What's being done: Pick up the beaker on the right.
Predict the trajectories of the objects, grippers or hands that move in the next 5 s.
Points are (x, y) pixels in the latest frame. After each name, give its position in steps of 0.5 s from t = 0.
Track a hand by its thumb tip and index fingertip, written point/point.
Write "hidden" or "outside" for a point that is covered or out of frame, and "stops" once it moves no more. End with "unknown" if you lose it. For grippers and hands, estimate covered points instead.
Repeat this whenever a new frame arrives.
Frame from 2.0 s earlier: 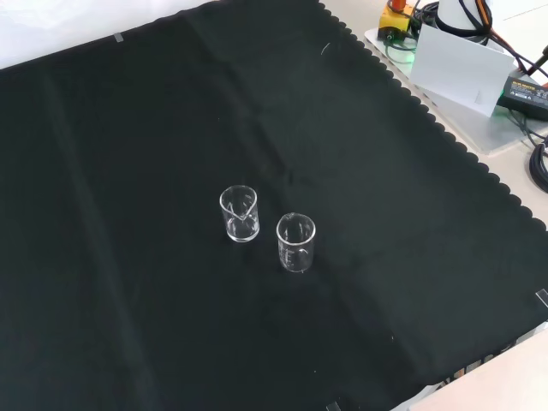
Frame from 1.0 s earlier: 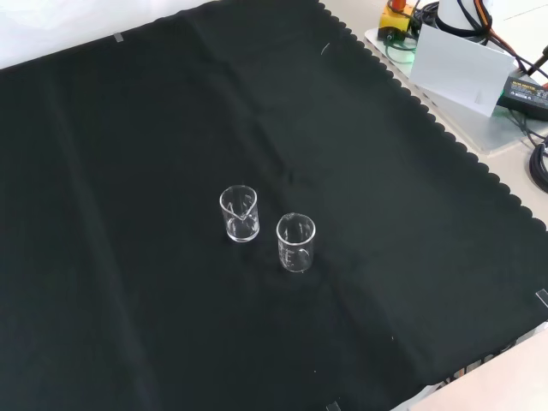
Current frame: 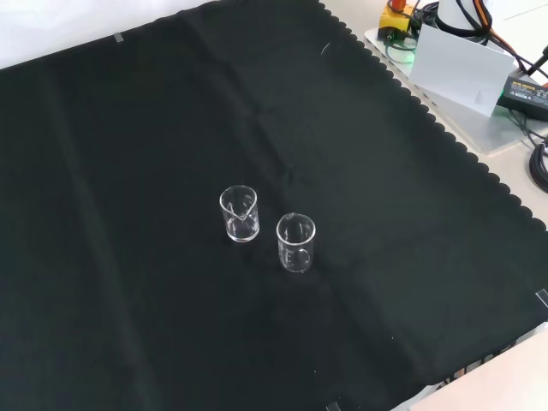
white and black robot hand: outside outside outside (249, 45)/(187, 36) (254, 73)/(187, 68) (256, 98)/(187, 97) (255, 122)/(188, 126) (259, 137)/(192, 145) (263, 153)/(197, 164) (264, 164)/(199, 176) (263, 175)/(199, 188)

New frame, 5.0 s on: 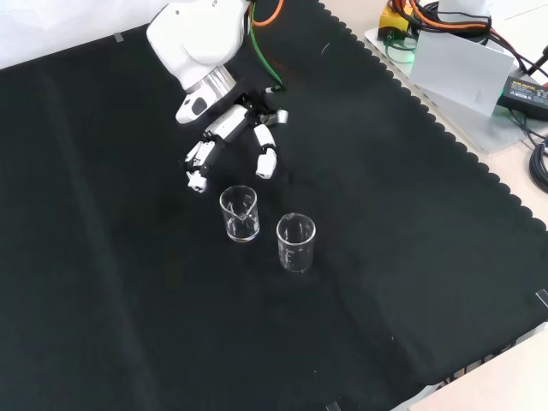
clear glass beaker: (240, 213) (240, 213) (240, 213) (240, 213) (240, 213) (241, 214) (242, 214) (242, 214) (242, 214) (242, 211) (246, 196)
white and black robot hand: (263, 175)/(199, 188) (265, 185)/(201, 200) (269, 193)/(205, 209) (270, 199)/(208, 216) (269, 202)/(208, 219) (269, 205)/(208, 220) (268, 207)/(209, 222) (267, 211)/(209, 223) (265, 215)/(213, 224) (263, 214)/(222, 220) (268, 202)/(228, 207)

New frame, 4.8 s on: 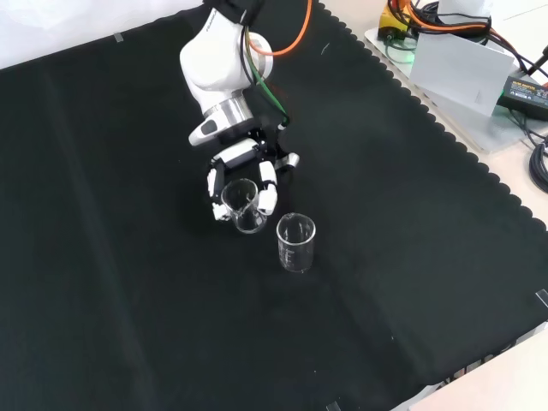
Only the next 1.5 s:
clear glass beaker: (243, 205) (251, 183) (260, 160) (266, 142)
white and black robot hand: (264, 211)/(225, 216) (274, 189)/(233, 193) (283, 168)/(240, 171) (291, 151)/(246, 153)

